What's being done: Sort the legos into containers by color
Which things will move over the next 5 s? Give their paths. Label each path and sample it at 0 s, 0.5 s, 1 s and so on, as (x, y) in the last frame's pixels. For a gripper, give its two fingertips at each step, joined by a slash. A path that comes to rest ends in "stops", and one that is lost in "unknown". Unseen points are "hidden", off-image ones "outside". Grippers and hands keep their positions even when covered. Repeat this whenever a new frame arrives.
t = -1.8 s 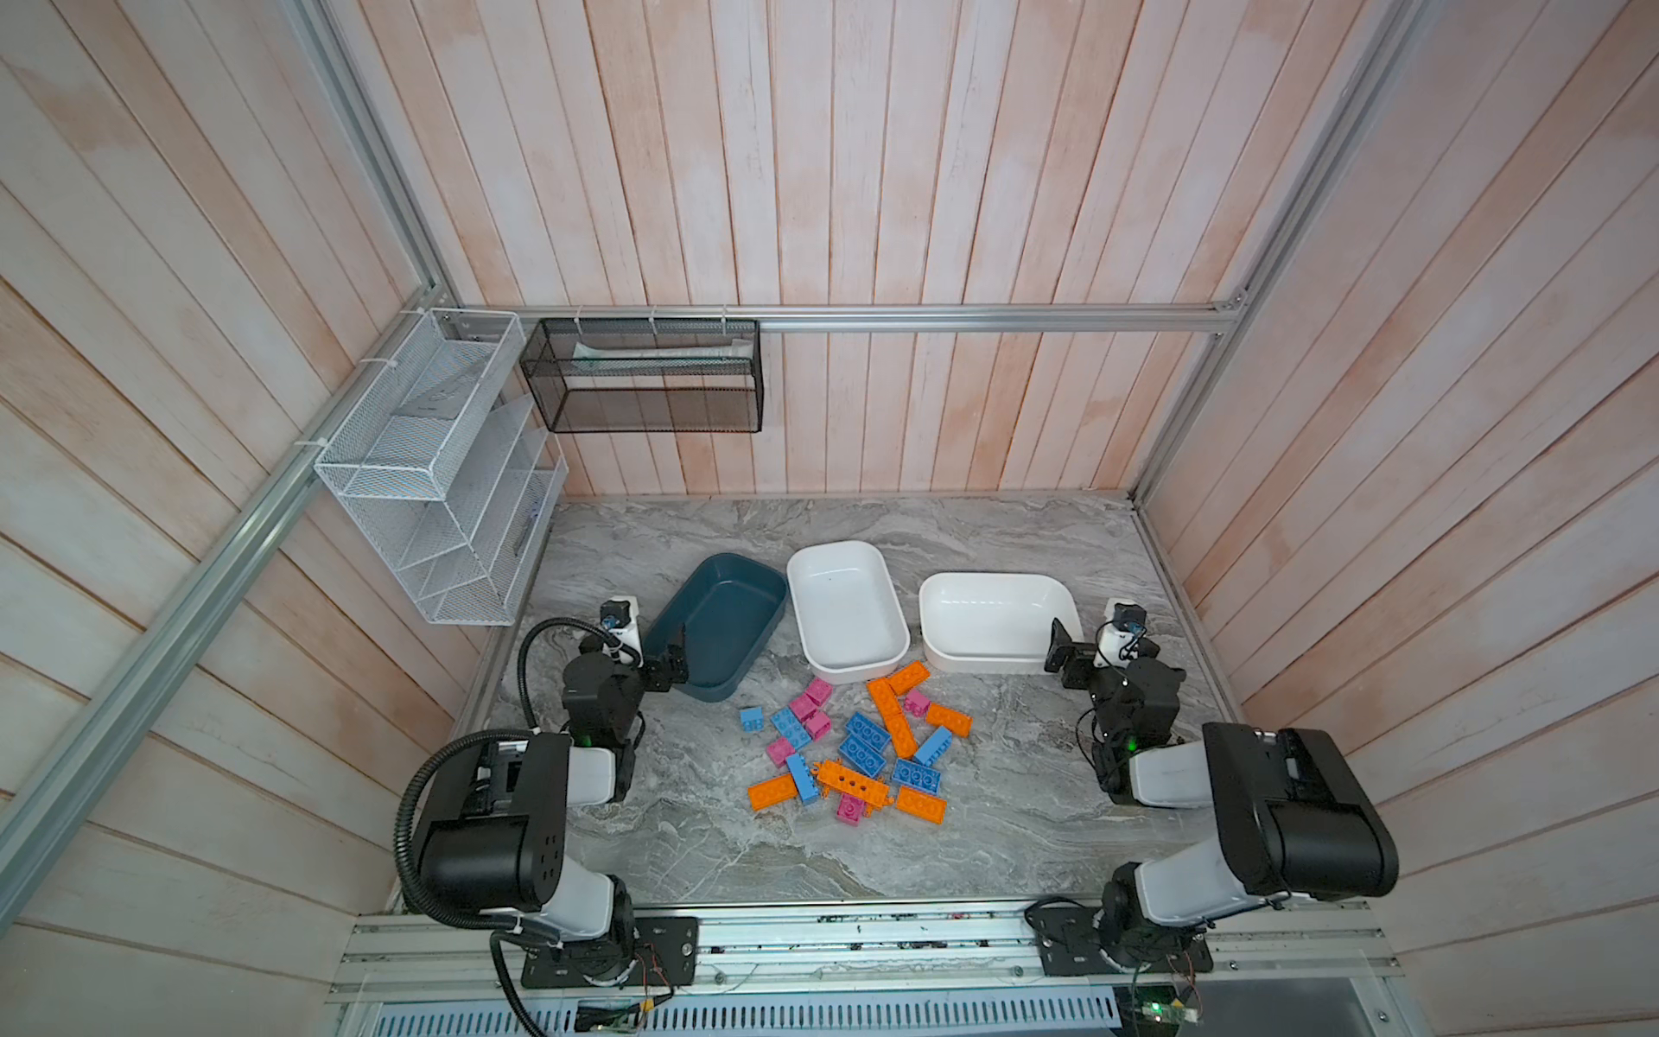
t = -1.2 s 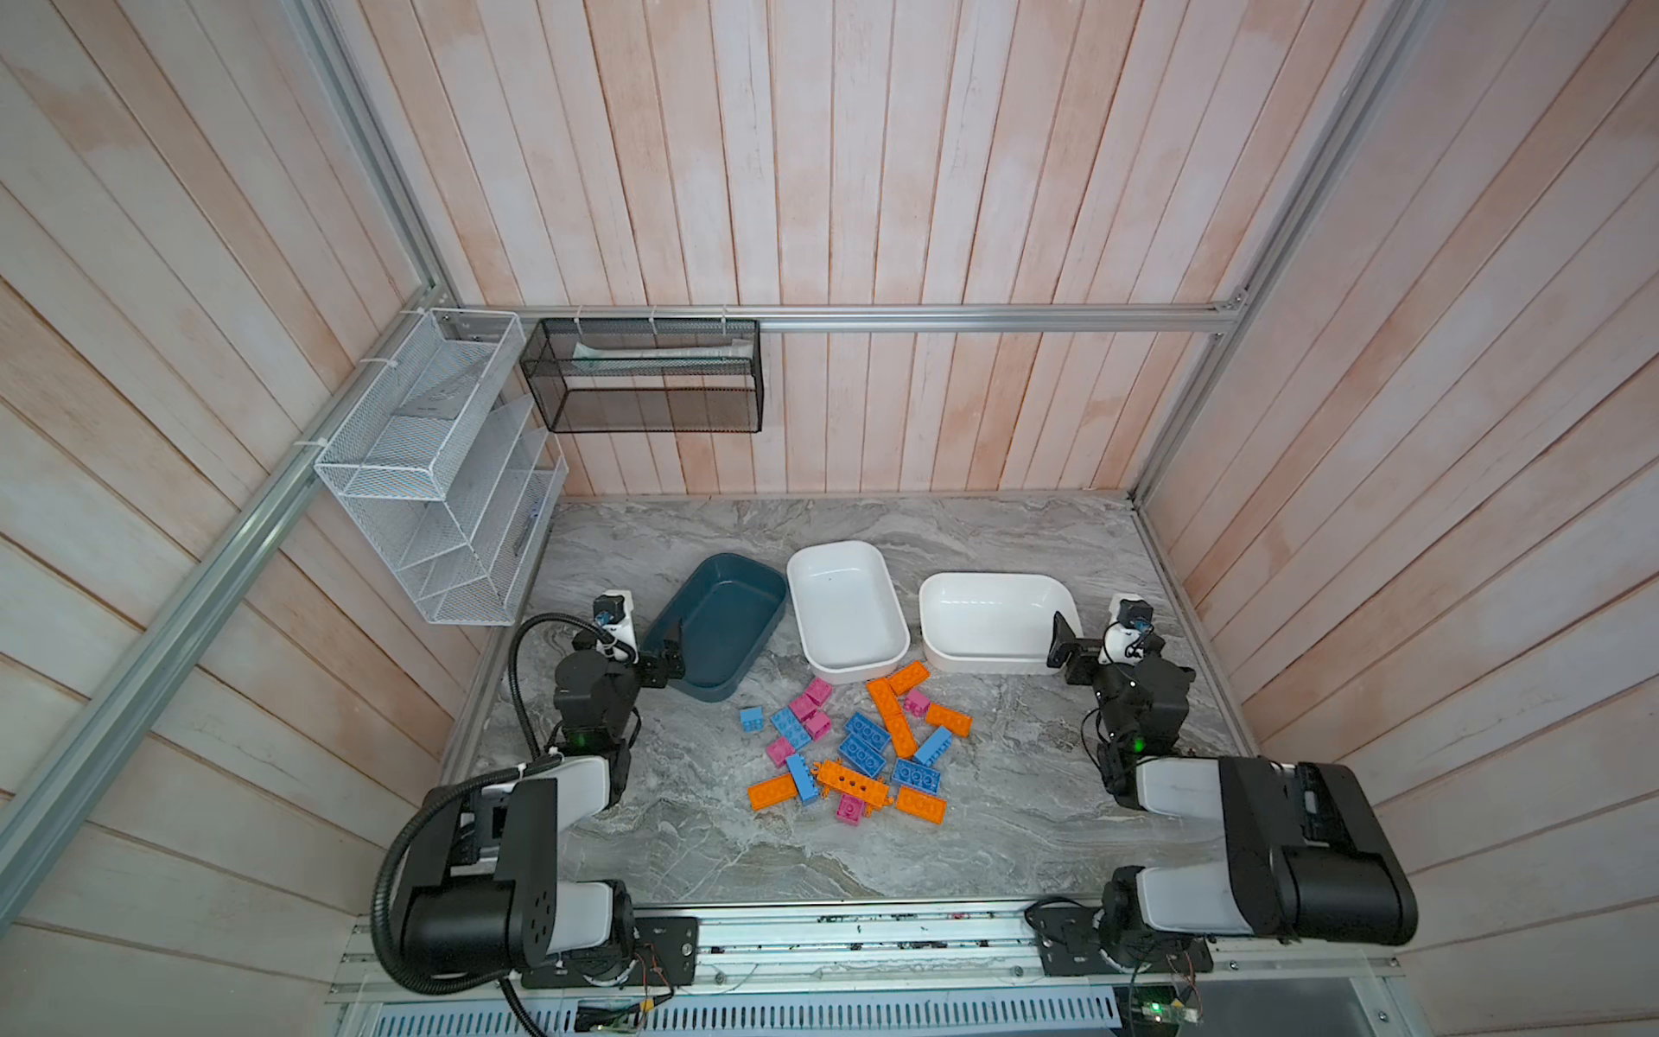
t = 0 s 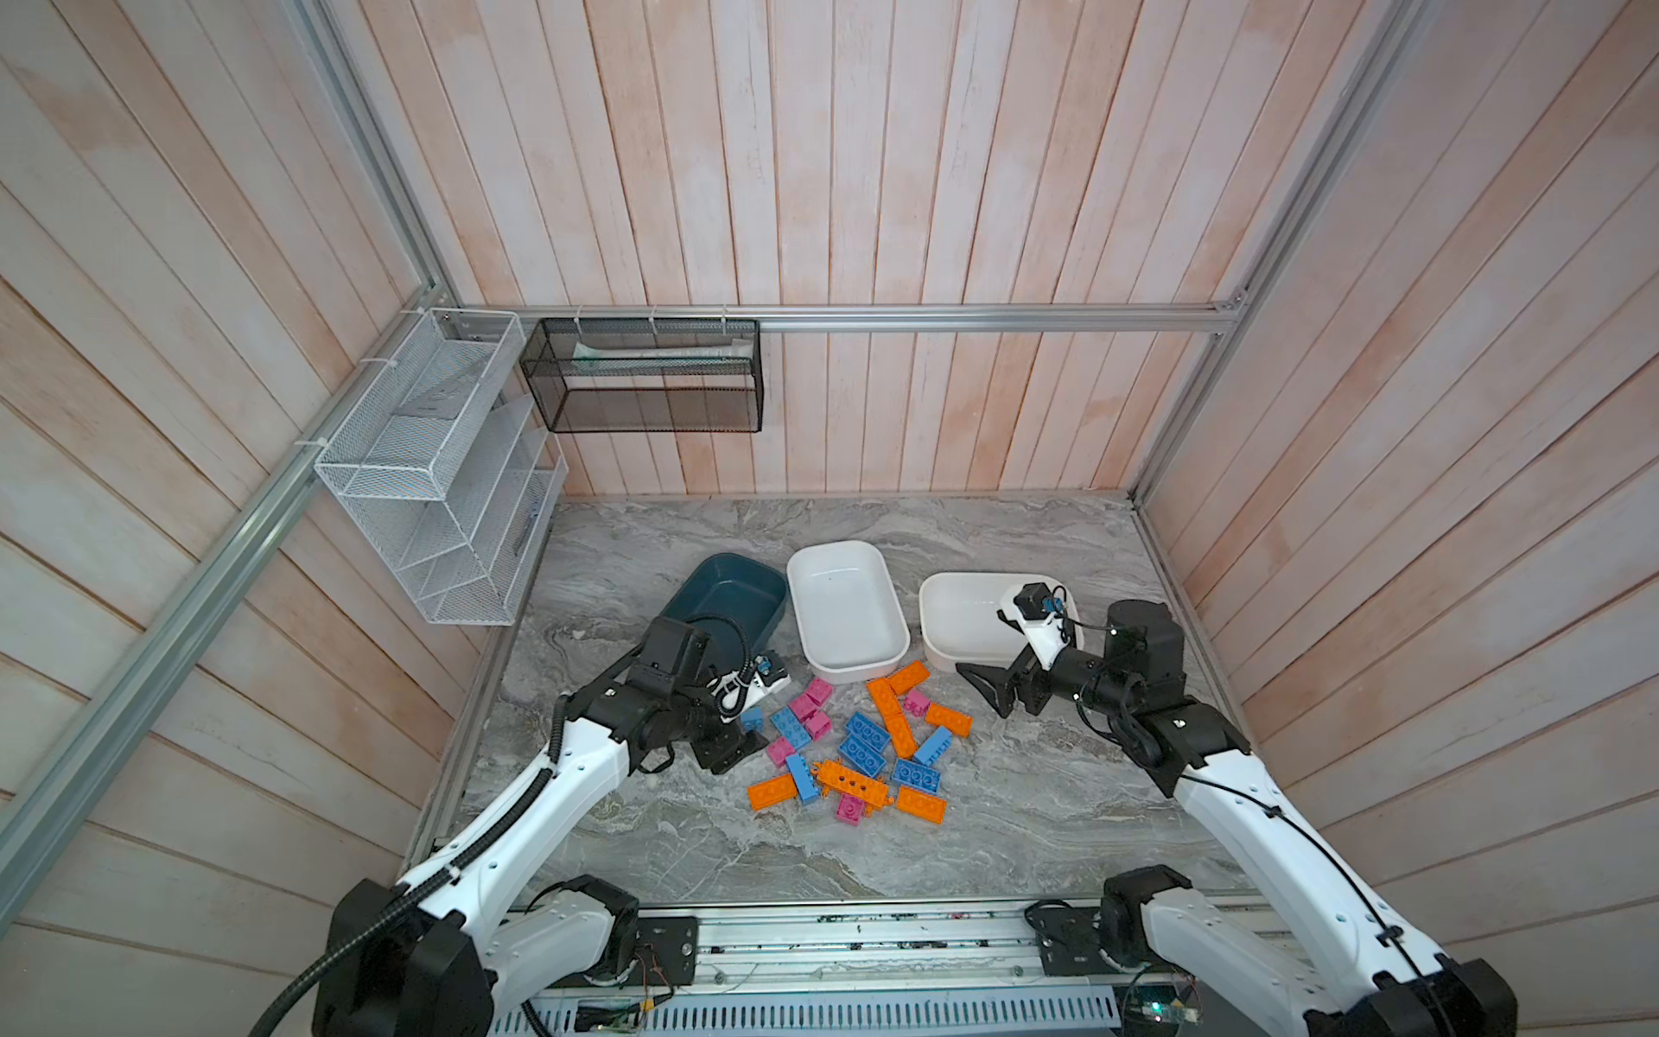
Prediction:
small blue lego brick: (752, 718) hidden hidden hidden hidden hidden hidden hidden hidden hidden (752, 620)
robot's left gripper: (742, 699)/(764, 744) (752, 704)/(763, 740) (751, 712)/(759, 743) (759, 716)/(763, 729) (744, 623)/(754, 632) (727, 607)/(739, 609) (715, 605)/(746, 608) (738, 647)/(778, 647) (753, 748)/(792, 742) (761, 752)/(793, 741) (752, 756)/(780, 748)
robot's right gripper: (959, 665)/(1000, 616) (953, 682)/(990, 630) (955, 685)/(994, 634) (955, 690)/(993, 639) (941, 682)/(975, 634) (928, 674)/(959, 624) stops

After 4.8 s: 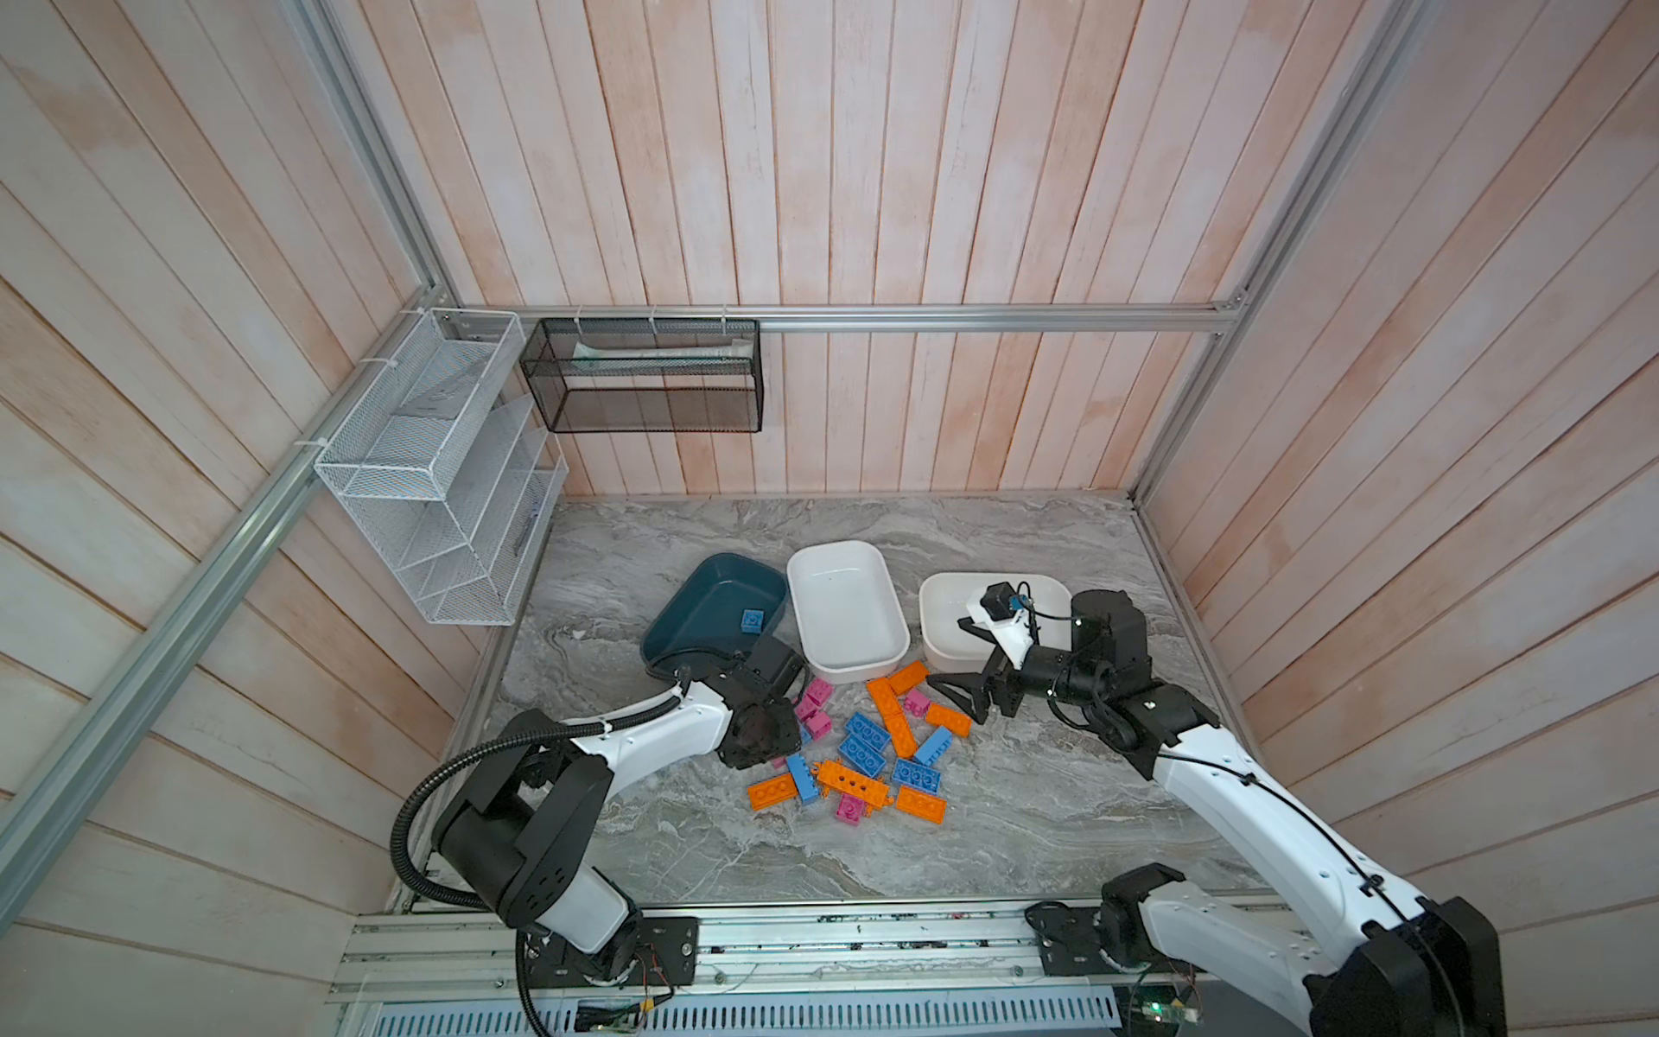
orange lego brick: (772, 791) (772, 791) (772, 791) (772, 791) (772, 791) (772, 791) (772, 791) (772, 791) hidden hidden (900, 617)
robot's left gripper: (761, 750)/(790, 741) (747, 762)/(774, 756) (752, 735)/(773, 732) (803, 601)/(823, 600) (828, 580)/(851, 580) (811, 584)/(854, 591) (791, 699)/(818, 735) (765, 775)/(781, 818) (774, 779)/(783, 806) (772, 774)/(779, 794) (856, 637)/(869, 653)
robot's right gripper: (929, 677)/(960, 625) (929, 681)/(959, 629) (929, 680)/(959, 630) (929, 661)/(958, 611) (934, 652)/(966, 604) (935, 658)/(966, 612) (934, 663)/(963, 615) (933, 670)/(961, 623) (934, 675)/(961, 629) (935, 674)/(964, 627) (966, 642)/(1001, 602)

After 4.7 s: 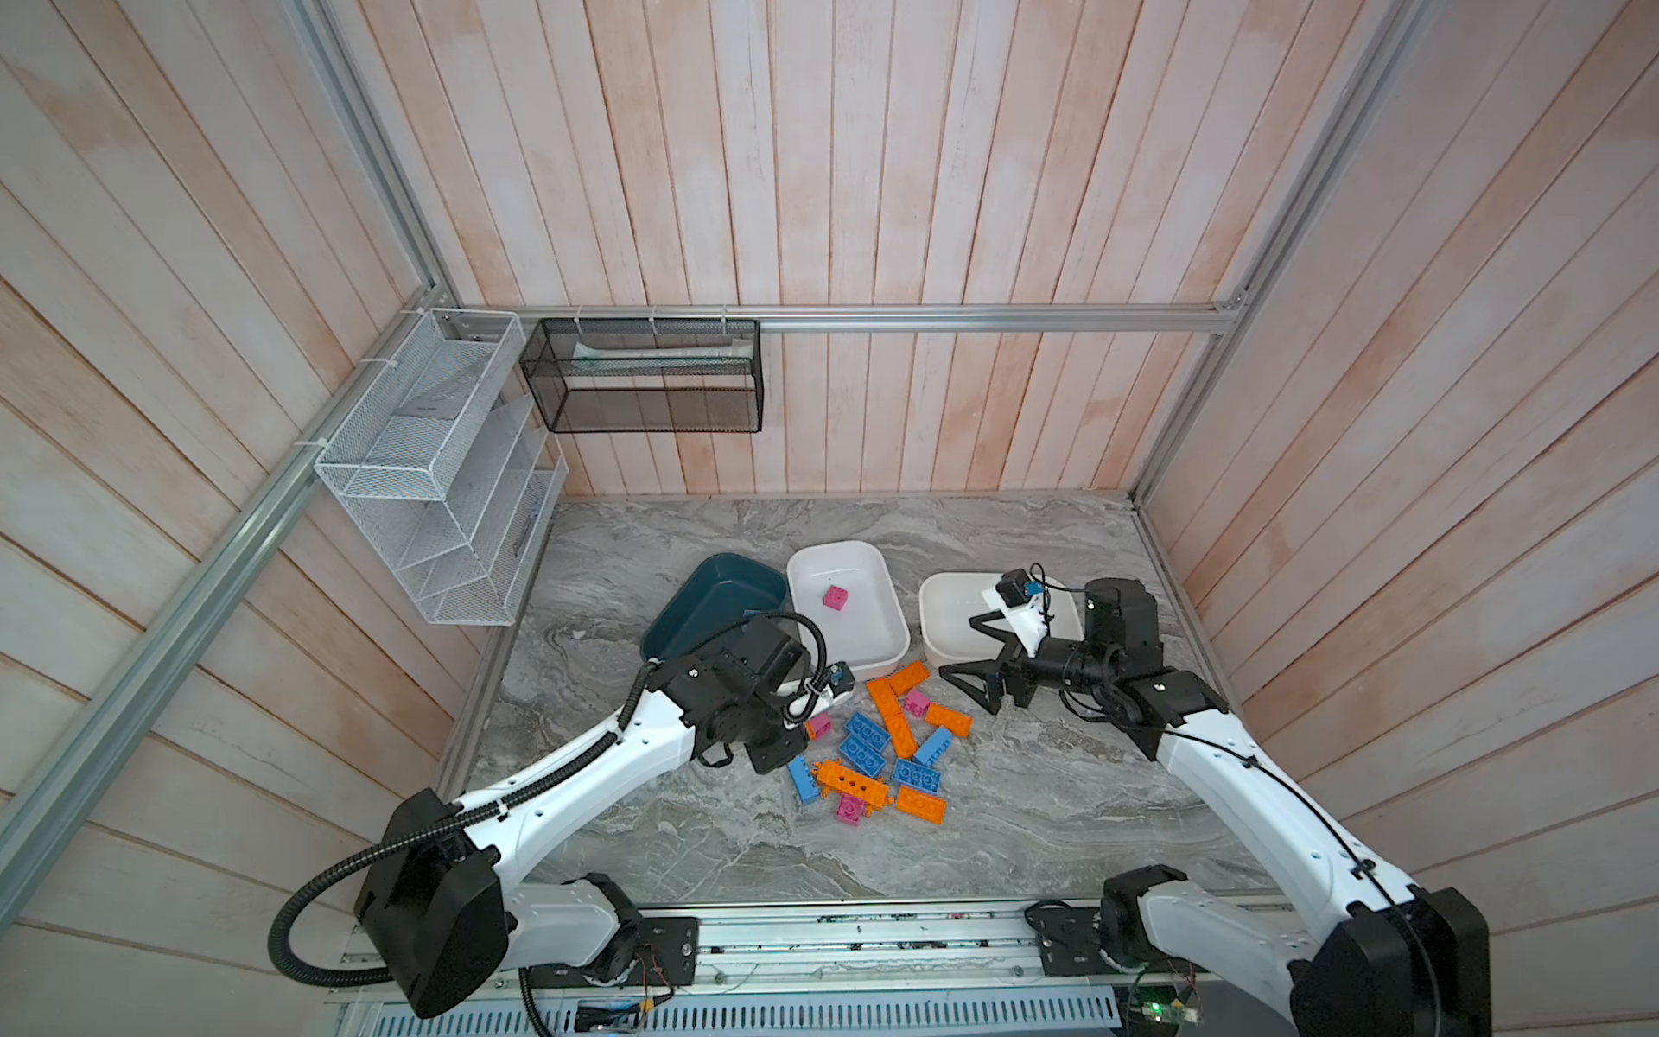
orange lego brick: hidden (900, 617) (954, 599) (946, 633) stops
robot's left gripper: (792, 724)/(801, 744) (900, 613)/(913, 626) (955, 591)/(970, 600) (945, 579)/(978, 599) (858, 609)/(892, 638) (767, 689)/(800, 715) (762, 729)/(800, 731) (766, 738)/(802, 729) (767, 733)/(801, 723) (755, 737)/(787, 730) (759, 738)/(790, 732)
robot's right gripper: (942, 669)/(972, 624) (982, 632)/(1021, 594) (998, 623)/(1043, 589) (1000, 628)/(1044, 593) (999, 633)/(1041, 596) (985, 641)/(1024, 601) stops

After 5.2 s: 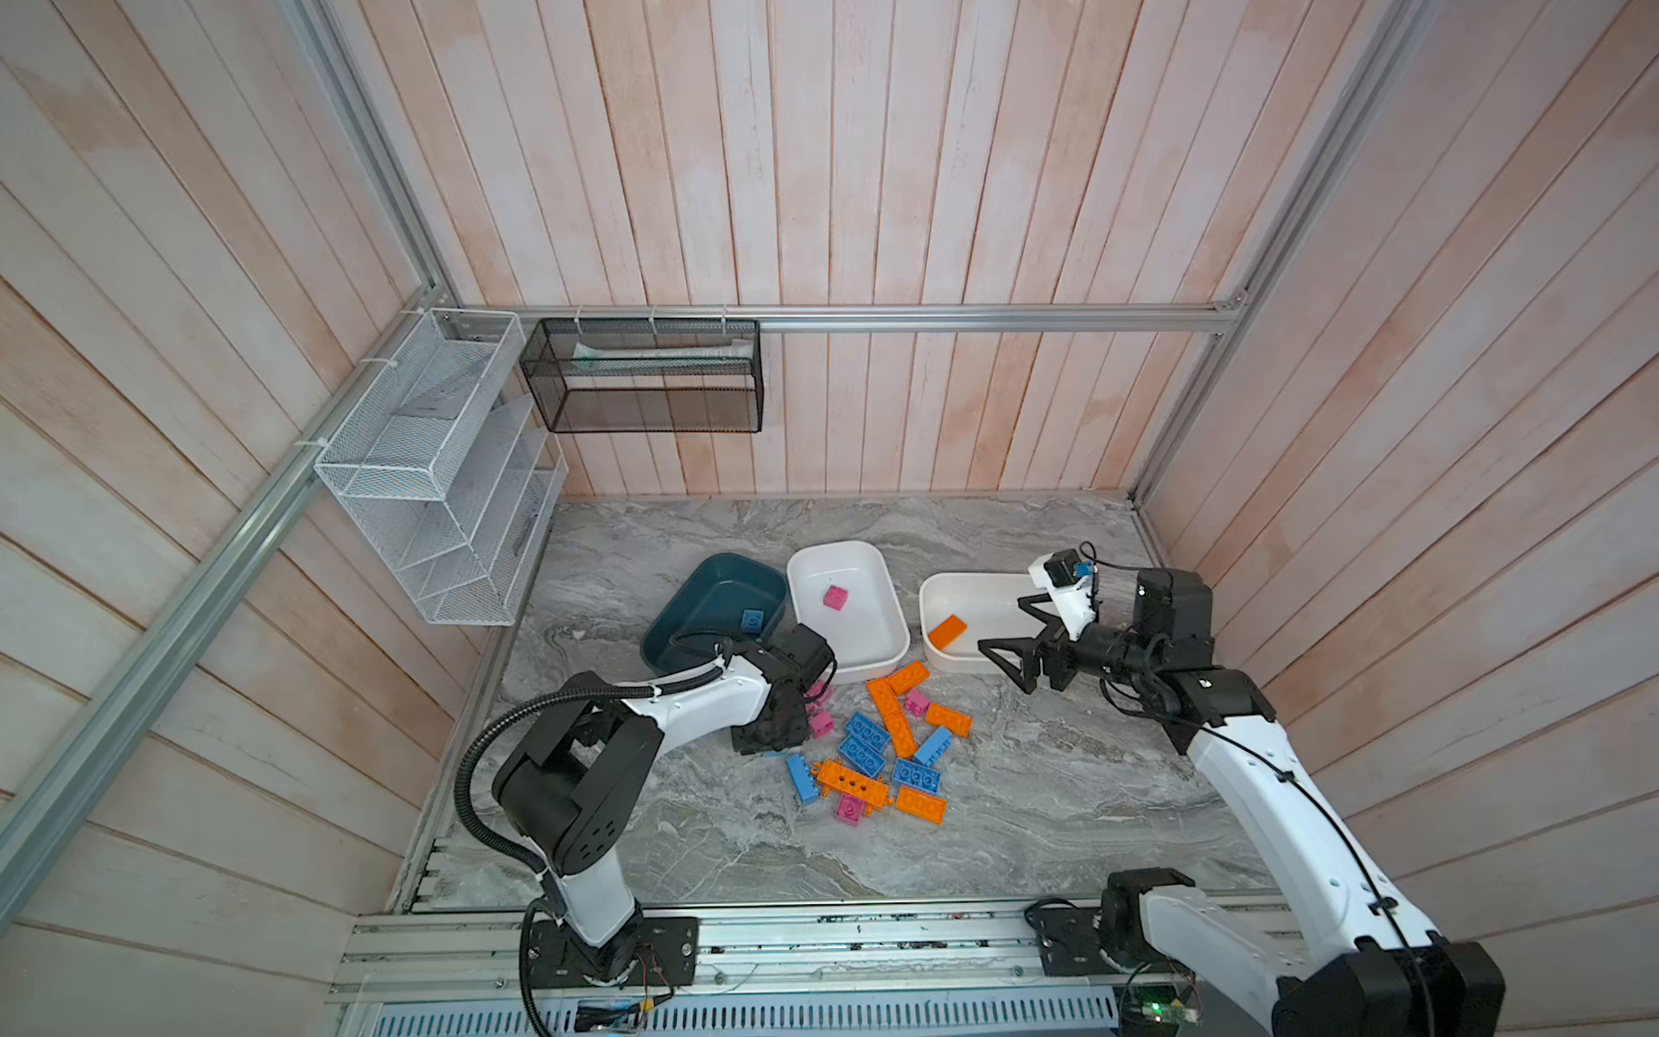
long blue lego brick: (804, 775) (804, 775) (804, 775) (804, 775) (804, 775) (803, 776) (801, 779) (799, 782) (783, 751) (749, 660) (704, 613)
robot's left gripper: (757, 740)/(784, 735) (767, 719)/(787, 717) (719, 605)/(739, 605) (727, 603)/(743, 609) (716, 588)/(748, 604) (737, 606)/(785, 612) (764, 760)/(813, 753) (785, 776)/(817, 770) (783, 785)/(797, 783) (744, 649)/(759, 646) (706, 615)/(719, 615)
robot's right gripper: (981, 643)/(1019, 604) (980, 644)/(1017, 606) (937, 658)/(962, 614) (927, 663)/(951, 619) stops

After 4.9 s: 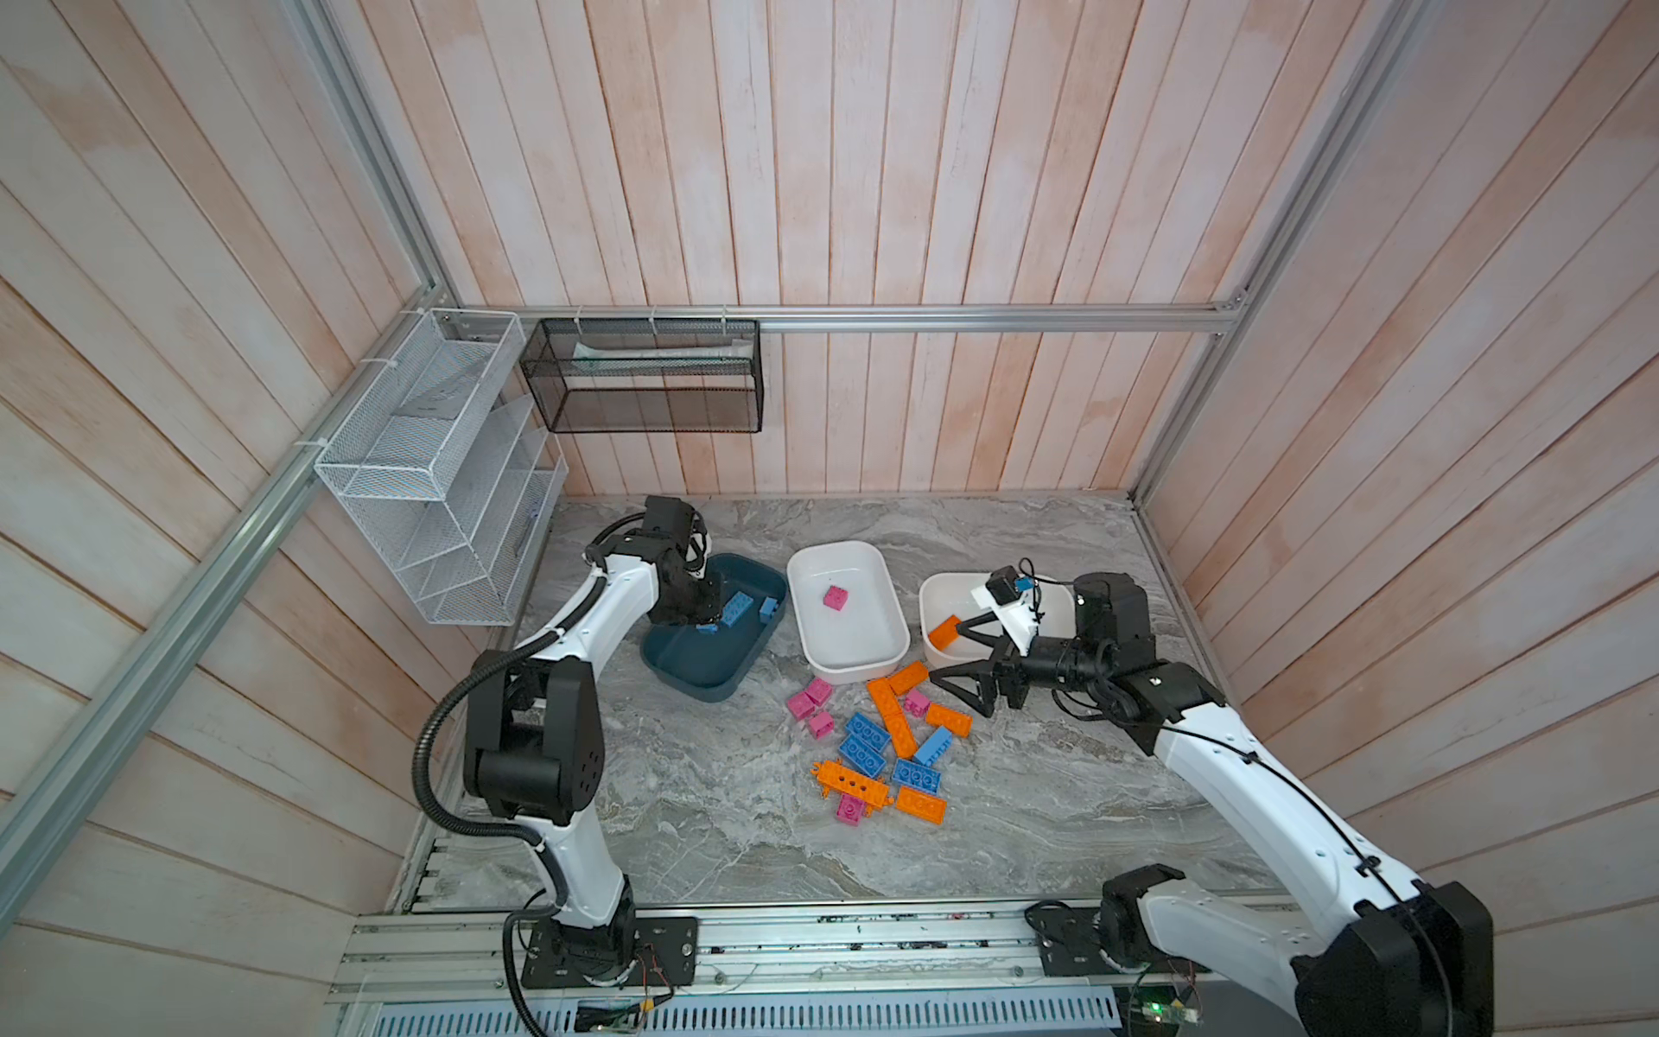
pink lego brick: (801, 705) (801, 705) (801, 705) (801, 705) hidden hidden hidden hidden hidden hidden (829, 586)
robot's left gripper: (706, 613)/(719, 612) (702, 607)/(718, 608) (705, 592)/(737, 597) (759, 657)/(799, 671) (784, 694)/(810, 724) (783, 695)/(804, 723) (798, 701)/(808, 716) (807, 648)/(819, 662) (822, 593)/(837, 601) (805, 572)/(838, 585) (802, 642)/(841, 657)

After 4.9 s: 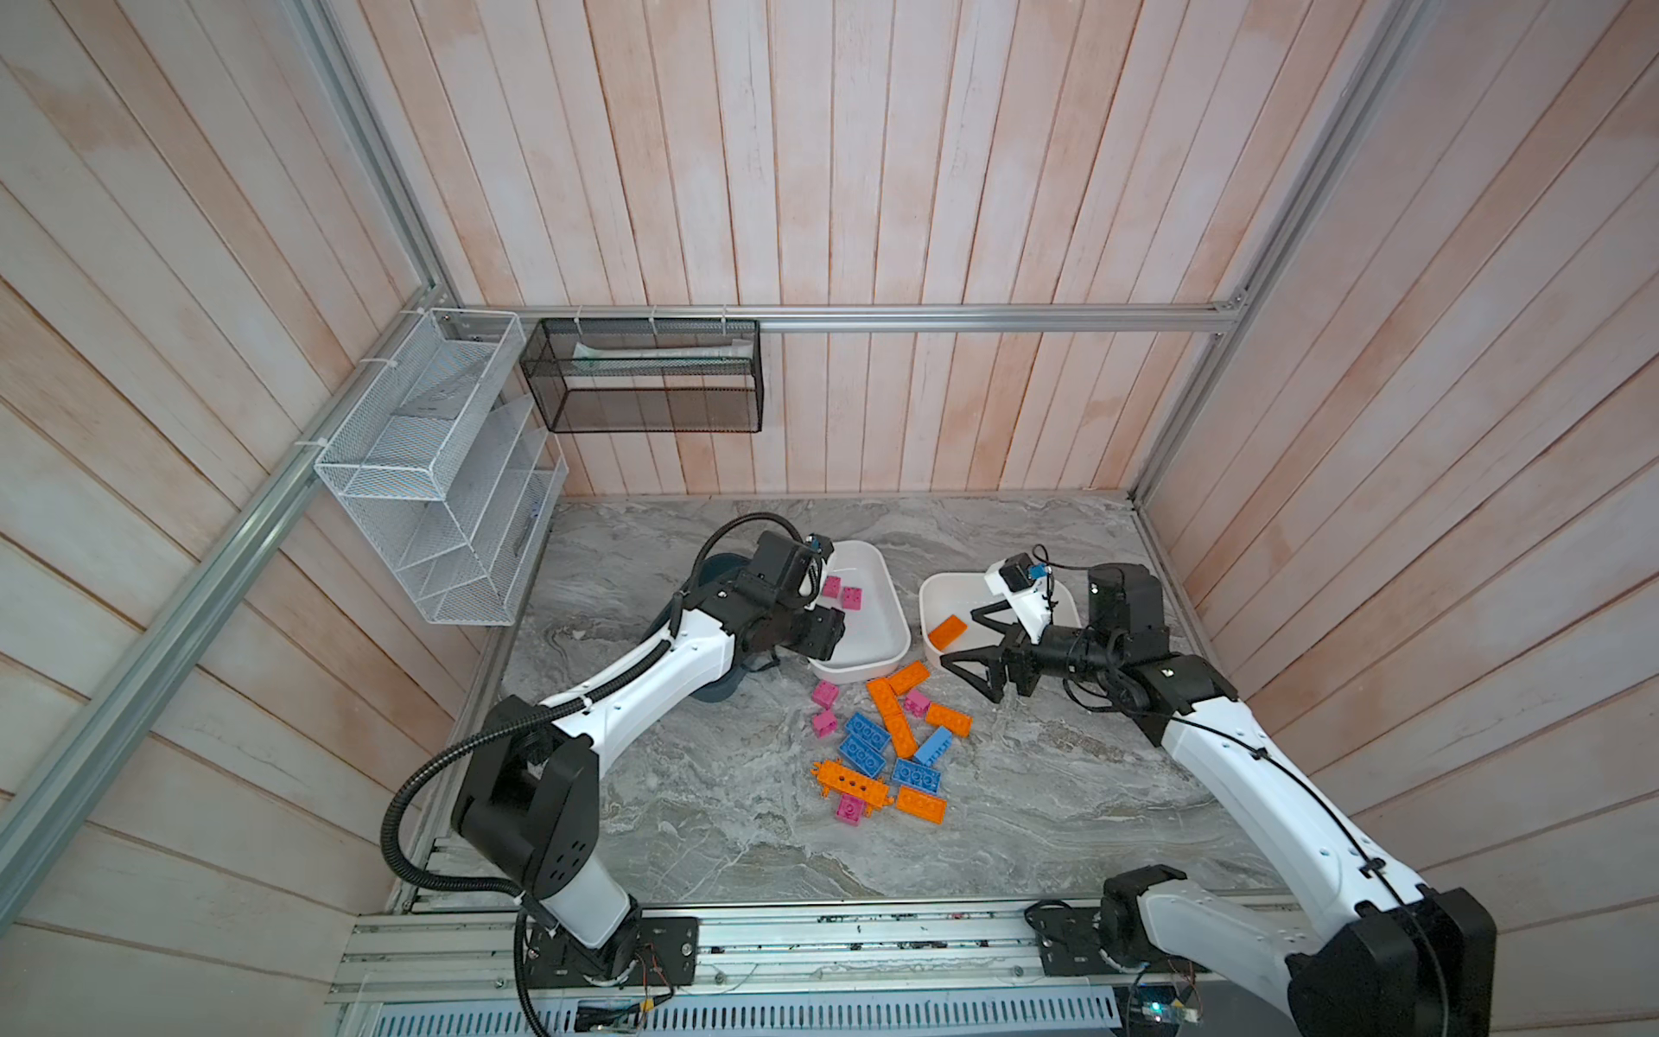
pink lego brick: (824, 692) hidden hidden hidden hidden hidden (822, 612) hidden (817, 607) stops
robot's left gripper: (803, 618)/(842, 632) (798, 689)/(835, 704) (803, 686)/(837, 701) (808, 687)/(835, 700) (809, 696)/(826, 704) (796, 683)/(814, 691) (817, 599)/(835, 603) (803, 580)/(824, 582) (792, 581)/(833, 584) (784, 710)/(829, 714) (796, 729)/(827, 735)

